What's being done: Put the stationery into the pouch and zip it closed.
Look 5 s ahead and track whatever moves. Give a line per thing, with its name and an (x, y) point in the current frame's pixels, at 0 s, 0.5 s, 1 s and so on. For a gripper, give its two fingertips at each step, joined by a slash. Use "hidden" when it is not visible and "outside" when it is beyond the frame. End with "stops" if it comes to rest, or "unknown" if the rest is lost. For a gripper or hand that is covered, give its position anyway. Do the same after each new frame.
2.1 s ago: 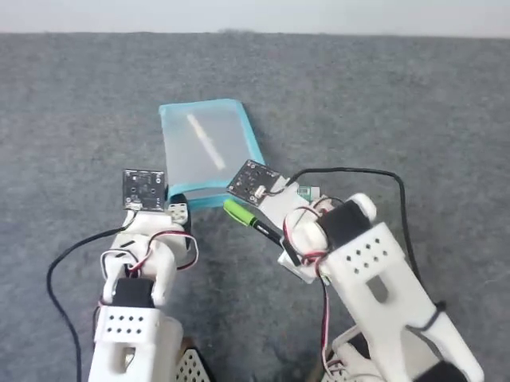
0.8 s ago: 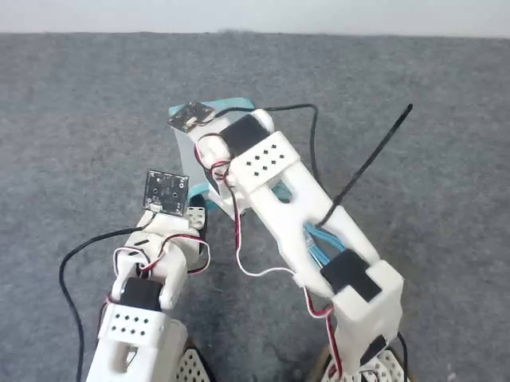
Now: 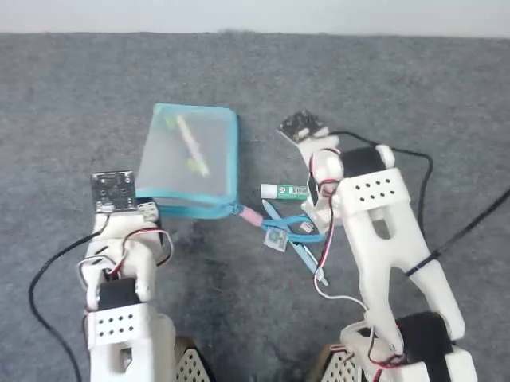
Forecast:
blue mesh zipper pouch: (190, 162) (176, 159) (179, 158) (180, 158) (180, 158) (180, 158) (180, 158) (180, 158) (180, 158) (189, 155) (218, 155)
green and black marker: (184, 144) (167, 142) (171, 142) (174, 141) (175, 140) (175, 139) (175, 139) (175, 139) (175, 139) (182, 137) (210, 137)
white pen: (193, 146) (178, 144) (181, 142) (183, 141) (185, 140) (186, 140) (187, 140) (187, 139) (187, 139) (193, 136) (220, 136)
pink eraser: hidden hidden hidden hidden hidden (340, 193) hidden hidden hidden (336, 195) (294, 217)
left gripper: (139, 197)/(146, 197) (128, 196)/(135, 197) (132, 195)/(139, 196) (133, 195)/(139, 196) (133, 195)/(139, 196) (133, 195)/(139, 196) (133, 195)/(139, 196) (133, 195)/(139, 196) (133, 195)/(139, 196) (146, 193)/(152, 193) (177, 193)/(183, 194)
right gripper: (314, 201)/(331, 193) (301, 219)/(312, 213) (303, 216)/(310, 212) (329, 209)/(337, 207) (313, 207)/(325, 202) (301, 221)/(317, 213) (316, 218)/(338, 210) (330, 203)/(353, 198) (333, 201)/(351, 198) (335, 205)/(349, 200) (297, 228)/(307, 220)

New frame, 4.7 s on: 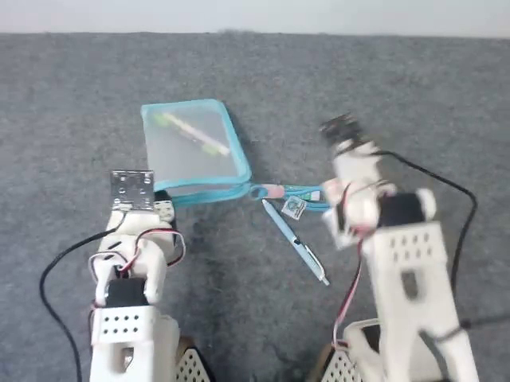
blue mesh zipper pouch: (194, 152) (233, 157) (233, 157) (221, 153) (215, 150) (209, 155) (194, 160) stops
green and black marker: (186, 135) (226, 138) (226, 138) (210, 135) (204, 135) (202, 136) (193, 140) stops
white pen: (196, 134) (237, 138) (237, 138) (220, 134) hidden (211, 135) (202, 141) stops
pink eraser: (336, 195) (265, 232) (245, 204) hidden hidden (199, 142) (188, 145) stops
left gripper: (154, 191)/(160, 192) (192, 194)/(198, 196) (192, 194)/(198, 196) (192, 193)/(198, 195) (194, 192)/(200, 193) (165, 193)/(171, 194) (144, 196)/(151, 197) stops
right gripper: (336, 207)/(349, 201) (270, 243)/(280, 233) (247, 212)/(257, 202) (228, 180)/(238, 171) (217, 174)/(233, 162) (255, 166)/(272, 157) (285, 176)/(303, 168) (295, 193)/(311, 183) (298, 193)/(312, 180) (298, 197)/(309, 185) (297, 205)/(306, 193)

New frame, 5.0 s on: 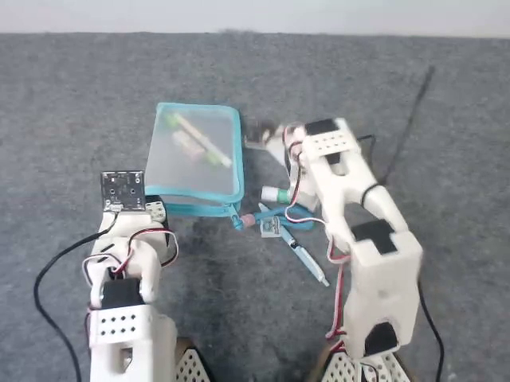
blue mesh zipper pouch: (196, 160) (200, 159) (213, 159) (254, 162) (252, 161) (241, 157) (234, 153) (238, 156) (240, 160) (232, 161) (232, 161)
green and black marker: (194, 140) (196, 139) (208, 139) (248, 142) (245, 142) (232, 139) hidden hidden (231, 141) (226, 141) (226, 141)
white pen: (203, 141) (205, 139) (217, 138) (257, 142) (255, 141) (240, 138) hidden hidden (242, 139) stops
pink eraser: (189, 145) (191, 144) (203, 144) (243, 146) (240, 146) (227, 142) hidden hidden (223, 140) (218, 140) (218, 140)
green and white glue stick: (290, 197) (311, 198) (329, 202) (321, 220) (284, 234) (265, 190) hidden hidden (248, 157) (242, 159) (242, 159)
left gripper: (146, 195)/(152, 196) (152, 194)/(158, 195) (166, 194)/(173, 195) (207, 198)/(214, 200) (207, 198)/(214, 200) (207, 197)/(214, 198) (207, 196)/(213, 198) (204, 196)/(211, 197) (193, 195)/(200, 197) (180, 194)/(186, 196) (180, 194)/(186, 196)
right gripper: (297, 205)/(306, 193) (314, 208)/(324, 200) (328, 214)/(339, 209) (323, 235)/(334, 228) (286, 244)/(296, 233) (262, 196)/(272, 187) (233, 190)/(244, 181) (245, 187)/(261, 176) (277, 209)/(294, 198) (295, 259)/(312, 248) (299, 271)/(313, 261)

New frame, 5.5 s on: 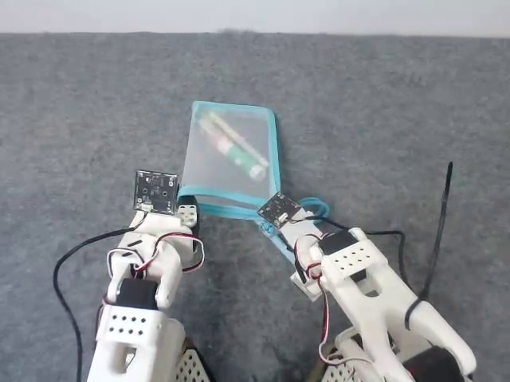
light blue pen: (292, 255) (310, 253) (334, 238) (352, 219) (348, 217) (339, 218) (346, 212) (330, 212) (282, 238) (277, 245) (283, 247)
right gripper: (302, 271)/(308, 266) (325, 263)/(330, 257) (350, 249)/(354, 242) (359, 232)/(366, 227) (352, 228)/(359, 224) (341, 228)/(348, 225) (346, 222)/(353, 219) (338, 232)/(345, 228) (284, 245)/(290, 239) (279, 250)/(285, 243) (287, 253)/(293, 246)

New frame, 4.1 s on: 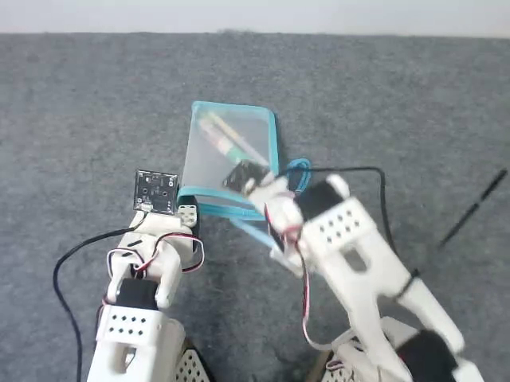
blue mesh zipper pouch: (232, 161) (232, 161) (232, 161) (232, 161) (231, 161) (226, 156) (219, 152) (210, 149) (215, 154) (222, 161) (223, 162)
green and black marker: (226, 141) (226, 141) (226, 141) (226, 141) (225, 141) (218, 138) (207, 137) (195, 136) (204, 139) (218, 143) (221, 143)
white pen: (239, 139) (239, 139) (239, 139) (239, 139) (238, 140) (230, 135) (218, 132) (205, 129) (215, 134) (230, 140) (233, 142)
light blue pen: (273, 243) (279, 245) (284, 247) (281, 243) (273, 228) (259, 200) hidden hidden hidden (221, 179) (221, 179)
left gripper: (180, 194)/(186, 196) (180, 194)/(186, 196) (180, 194)/(186, 196) (180, 194)/(186, 196) (179, 194)/(186, 196) (179, 193)/(186, 194) (179, 191)/(186, 193) (179, 190)/(186, 191) (175, 189)/(181, 191) (169, 189)/(175, 190) (167, 189)/(174, 190)
right gripper: (273, 247)/(279, 241) (281, 250)/(287, 244) (289, 253)/(294, 246) (288, 252)/(294, 245) (272, 233)/(277, 226) (266, 207)/(271, 200) (247, 202)/(253, 195) (224, 202)/(231, 195) (236, 212)/(246, 204) (258, 225)/(270, 216) (258, 244)/(269, 235)

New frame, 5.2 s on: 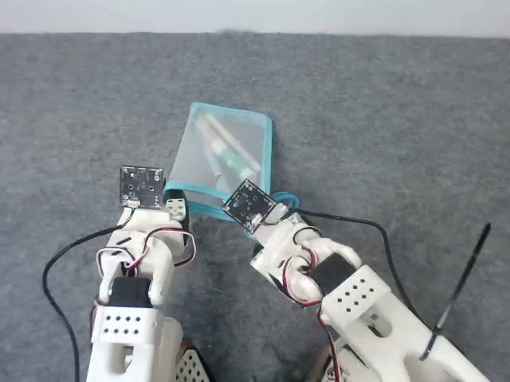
light blue pen: (221, 179) (221, 179) (221, 179) (222, 178) (222, 177) (222, 176) (222, 175) (222, 175) hidden (228, 167) (228, 167)
right gripper: (257, 252)/(265, 244) (257, 243)/(265, 236) (257, 234)/(264, 228) (247, 254)/(254, 247) (251, 263)/(258, 257) (247, 256)/(253, 250) (242, 245)/(249, 238) (249, 230)/(255, 223) (234, 208)/(241, 202) (255, 234)/(262, 228) (261, 234)/(267, 228)

